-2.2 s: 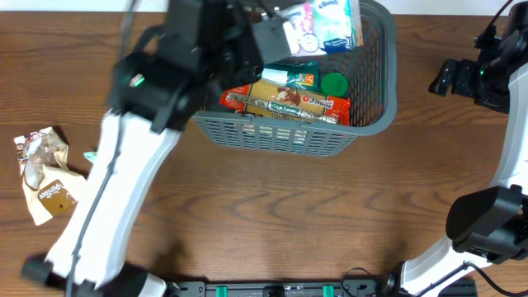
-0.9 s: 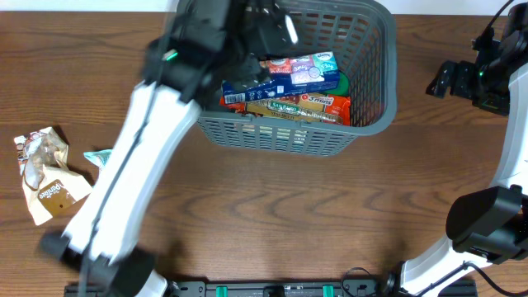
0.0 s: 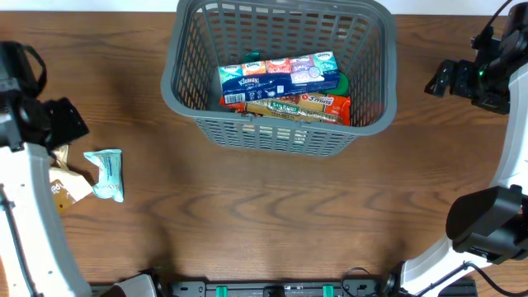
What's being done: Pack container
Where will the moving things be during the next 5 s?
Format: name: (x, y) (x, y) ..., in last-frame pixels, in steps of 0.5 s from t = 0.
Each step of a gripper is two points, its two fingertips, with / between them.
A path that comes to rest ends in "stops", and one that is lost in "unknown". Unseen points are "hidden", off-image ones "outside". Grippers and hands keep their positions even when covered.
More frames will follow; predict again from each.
small light teal packet: (106, 174) (106, 174) (106, 174) (109, 174) (120, 176) hidden hidden hidden hidden hidden (221, 67)
left gripper: (54, 132)/(84, 132) (89, 169)/(119, 161) (98, 171)/(131, 163) (103, 172)/(134, 162) (123, 168)/(140, 163) (166, 115)/(180, 118) (209, 62)/(219, 74) (225, 54)/(234, 68) (223, 61)/(234, 75) (158, 63)/(177, 76) (51, 65)/(81, 76)
right gripper: (427, 92)/(476, 102) (427, 93)/(476, 103) (426, 98)/(475, 107) (426, 98)/(475, 108) (426, 97)/(475, 107) (425, 97)/(474, 107) (424, 97)/(472, 107) (421, 99)/(471, 109) stops

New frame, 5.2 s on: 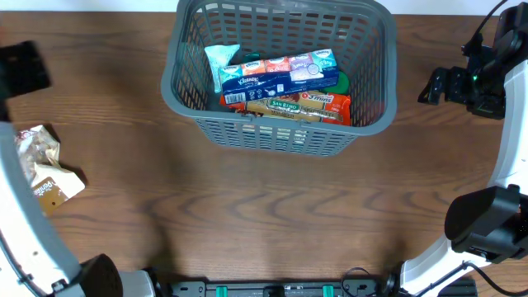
cream and brown snack pouch: (41, 173) (41, 173) (41, 173) (44, 172) (47, 171) (52, 167) (52, 142) (78, 89) (150, 41) (250, 56) (251, 78)
left gripper: (8, 66)/(43, 76) (0, 144)/(21, 136) (25, 165)/(59, 153) (30, 167)/(58, 158) (35, 168)/(56, 162) (41, 165)/(60, 159) (39, 144)/(57, 138) (66, 95)/(86, 92) (139, 43)/(155, 48) (241, 51)/(248, 66) (251, 60)/(249, 88)

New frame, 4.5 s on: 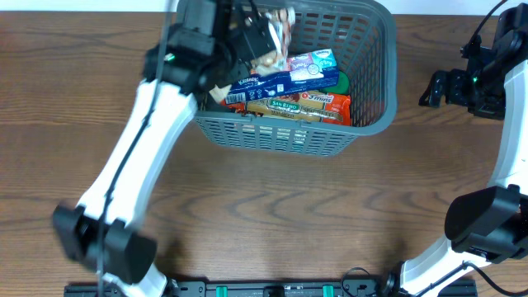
cream and brown snack pouch: (250, 56) (251, 78) (251, 92) (252, 98) (254, 104) stops
left gripper: (241, 51)/(248, 66) (251, 60)/(249, 88) (246, 40)/(238, 81) (180, 82)/(202, 105) (113, 123)/(165, 129) (91, 158)/(158, 158) stops
right gripper: (422, 104)/(472, 112) (422, 103)/(472, 111) (428, 84)/(477, 92) (422, 106)/(474, 109) (415, 127)/(471, 125) (384, 177)/(446, 175) (382, 186)/(444, 183) (382, 186)/(444, 183) (365, 180)/(428, 165) (357, 175)/(416, 161) (354, 170)/(411, 158)

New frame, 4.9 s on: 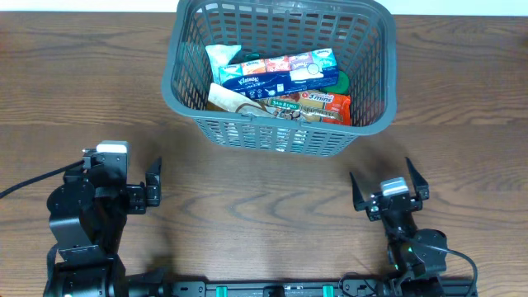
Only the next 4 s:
left gripper: (91, 158)/(158, 158) (91, 158)/(158, 158) (91, 159)/(159, 159) (95, 163)/(162, 163) (106, 164)/(169, 163) (117, 165)/(176, 163) (122, 166)/(179, 163) stops
right gripper: (351, 172)/(407, 158) (365, 167)/(423, 159) stops

